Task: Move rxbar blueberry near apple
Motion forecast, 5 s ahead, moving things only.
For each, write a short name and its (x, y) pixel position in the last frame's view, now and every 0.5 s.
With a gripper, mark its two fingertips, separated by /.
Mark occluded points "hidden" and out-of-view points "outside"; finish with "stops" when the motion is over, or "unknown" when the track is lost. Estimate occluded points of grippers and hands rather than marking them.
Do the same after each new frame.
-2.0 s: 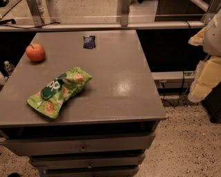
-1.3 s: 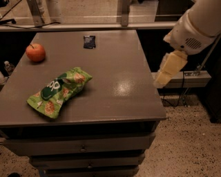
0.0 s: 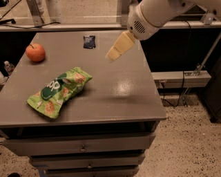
robot gripper with yellow fingers: (108, 59)/(129, 24) (98, 56)/(119, 23) (88, 50)/(109, 21) (85, 46)/(104, 21) (82, 44)/(100, 21) (78, 43)/(96, 22) (74, 44)/(93, 25) (72, 46)/(91, 29) (74, 50)/(92, 32) (78, 48)/(89, 36) (81, 46)/(84, 41)

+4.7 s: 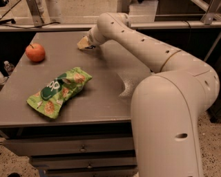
dark blue rxbar blueberry: (89, 42) (85, 41) (83, 38) (77, 37) (65, 41) (61, 45) (57, 49) (56, 53) (56, 56) (57, 57) (57, 58)
robot gripper with yellow fingers: (79, 47)/(88, 37) (81, 45)/(83, 40) (79, 42)/(82, 37) (74, 40)/(76, 35) (62, 46)/(65, 40) (59, 49)/(61, 44) (55, 53)/(58, 47) (54, 57)/(57, 51) (54, 59)/(56, 54) (54, 60)/(57, 55) (53, 61)/(61, 52)

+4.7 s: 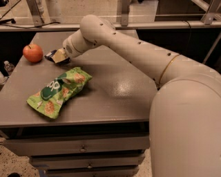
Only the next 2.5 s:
robot gripper with yellow fingers: (54, 60)/(57, 55) (53, 61)/(63, 50) (51, 62)/(68, 45) (56, 59)/(78, 39) (78, 46)/(101, 28) (94, 36)/(117, 21)

